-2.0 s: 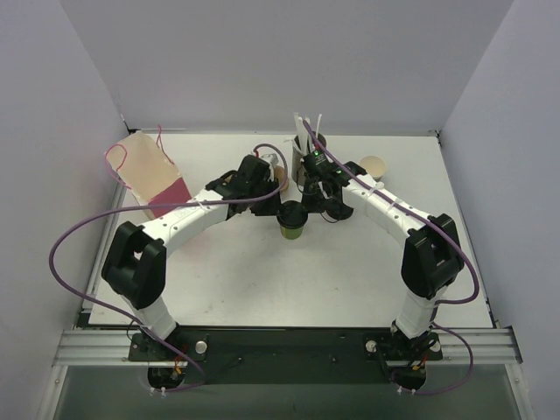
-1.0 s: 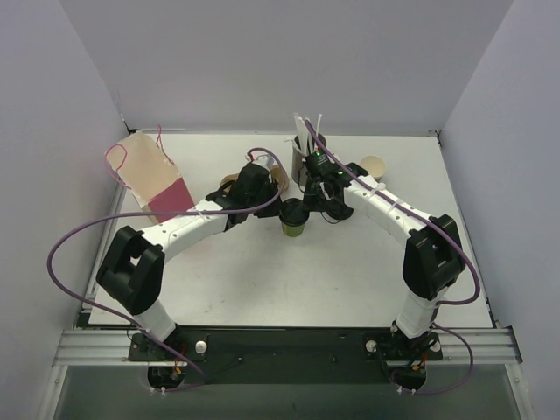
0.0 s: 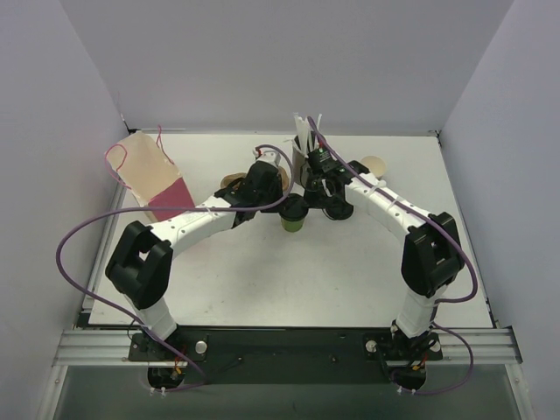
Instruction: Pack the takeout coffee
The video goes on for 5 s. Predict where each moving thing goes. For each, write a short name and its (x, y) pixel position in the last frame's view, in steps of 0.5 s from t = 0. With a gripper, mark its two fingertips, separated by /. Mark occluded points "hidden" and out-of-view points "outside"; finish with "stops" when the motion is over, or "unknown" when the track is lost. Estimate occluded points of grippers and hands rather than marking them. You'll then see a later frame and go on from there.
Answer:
robot's left gripper: (280, 210)/(284, 210) (275, 208)/(284, 209) (272, 206)/(281, 207) (268, 203)/(275, 204) (269, 205)/(275, 206) (270, 193)/(276, 193) (273, 208)/(278, 208) (273, 205)/(280, 205) (262, 196)/(270, 195) (261, 193)/(269, 193) (251, 188)/(259, 187)
robot's right gripper: (303, 206)/(306, 207) (300, 204)/(304, 205) (298, 205)/(302, 206) (298, 205)/(302, 206) (298, 205)/(302, 206) (298, 205)/(301, 205) (298, 205)/(301, 205) (298, 204)/(303, 205) (298, 206)/(313, 208) (281, 203)/(306, 200) (277, 208)/(302, 202)

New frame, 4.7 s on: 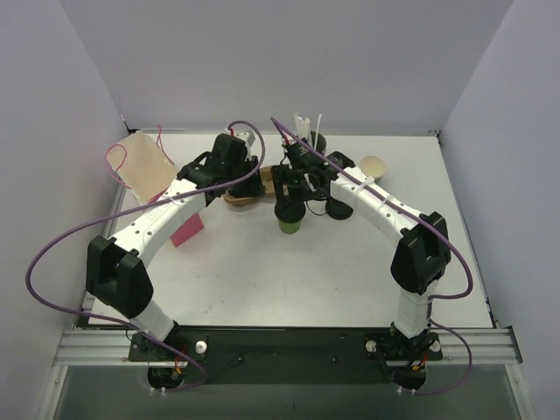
green cup with black lid: (290, 214) (290, 214) (290, 214) (305, 218) (345, 228) (373, 235) (377, 235) (382, 235) stops
robot's left gripper: (256, 193)/(265, 192) (250, 187)/(258, 187) (250, 187)/(258, 186) (247, 187)/(255, 186) (247, 190)/(256, 189) (249, 194)/(257, 193) (249, 193)/(257, 193) (246, 192)/(259, 190) (233, 187)/(241, 186) (219, 187)/(227, 185) (223, 189)/(227, 189)
robot's right gripper: (279, 204)/(304, 199) (278, 211)/(303, 205) (277, 213)/(302, 205) (281, 212)/(304, 205) (318, 212)/(343, 210) (374, 229)/(399, 236) (373, 225)/(404, 237) (372, 215)/(403, 227) (321, 195)/(345, 199) (306, 193)/(325, 196) (305, 192)/(323, 195)

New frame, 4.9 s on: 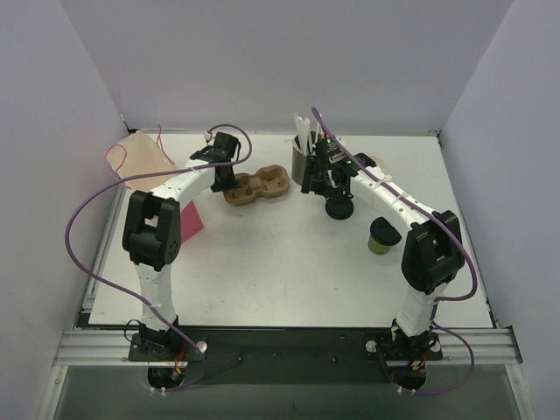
brown cardboard cup carrier: (256, 185) (261, 188) (262, 197) (263, 205) (263, 207) (263, 207) (263, 207) (264, 208) (266, 204) (270, 198) (276, 194)
brown cardboard cup carrier: (256, 187) (261, 191) (262, 200) (263, 208) (263, 209) (263, 210) (263, 210) (264, 211) (265, 210) (267, 208) (271, 206)
robot's left gripper: (222, 190)/(227, 189) (226, 190)/(230, 189) (227, 193)/(231, 193) (230, 199)/(233, 199) (229, 199)/(231, 199) (230, 199)/(231, 199) (230, 200)/(231, 200) (230, 200)/(231, 200) (229, 200)/(230, 200) (236, 188)/(236, 188) (246, 182)/(246, 182)
robot's right gripper: (305, 192)/(323, 195) (304, 194)/(322, 197) (302, 193)/(320, 195) (290, 200)/(302, 201) (293, 203)/(299, 203) (293, 205)/(299, 205) (294, 207)/(299, 207) (295, 207)/(299, 207) (295, 201)/(298, 201) (306, 193)/(308, 194) (309, 186)/(312, 186)

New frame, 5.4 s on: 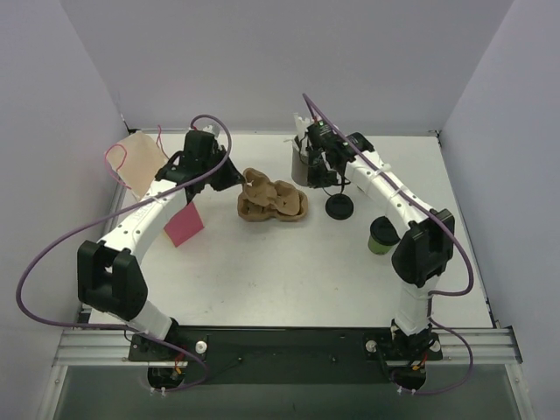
brown cardboard cup carrier: (272, 192) (273, 205) (278, 238) (281, 259) (279, 260) (277, 262) (279, 261) (281, 260) (286, 260) (306, 254) (302, 270)
tan and pink paper bag: (157, 188) (157, 188) (157, 188) (157, 188) (157, 188) (157, 188) (157, 188) (157, 187) (166, 185) (193, 192) (217, 199)
robot's left gripper: (244, 179)/(244, 179) (244, 194)/(244, 194) (250, 247)/(250, 247) (238, 238)/(250, 235) (237, 201)/(249, 198) (146, 168)/(159, 159) (106, 186)/(121, 175) (126, 181)/(127, 180) (155, 157)/(155, 157) (189, 157)/(189, 157) (212, 172)/(212, 172)
robot's right gripper: (310, 186)/(313, 187) (309, 199)/(313, 199) (319, 236)/(330, 237) (315, 253)/(328, 255) (307, 265)/(318, 267) (308, 264)/(313, 265) (311, 262)/(316, 263) (313, 261)/(318, 261) (315, 256)/(320, 256) (329, 247)/(332, 247) (328, 260)/(333, 260)

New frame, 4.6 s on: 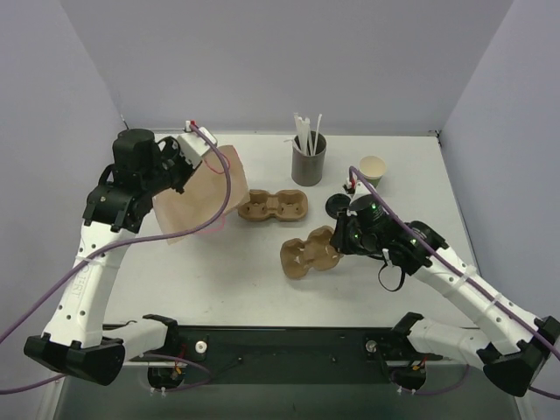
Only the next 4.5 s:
brown cardboard cup carrier: (312, 252) (302, 271) (304, 276) (304, 276) (305, 272) (313, 243) (304, 198) (275, 208) (263, 215) (262, 211)
tan and pink paper bag: (200, 193) (219, 200) (225, 205) (222, 204) (221, 206) (227, 208) (240, 219) (244, 213) (251, 211) (256, 214)
robot's left gripper: (196, 162)/(196, 162) (216, 174)/(216, 174) (220, 178)/(220, 178) (217, 177)/(217, 177) (215, 176)/(215, 176) (223, 180)/(223, 180) (236, 190)/(236, 190) (241, 186)/(241, 186) (250, 182)/(250, 182) (250, 182)/(250, 182)
robot's right gripper: (331, 242)/(334, 241) (328, 260)/(343, 260) (306, 257)/(329, 257) (295, 268)/(317, 268) (297, 278)/(313, 276) (311, 236)/(323, 235) (295, 193)/(306, 189) (269, 206)/(277, 198) (265, 197)/(268, 189) (258, 205)/(259, 201)

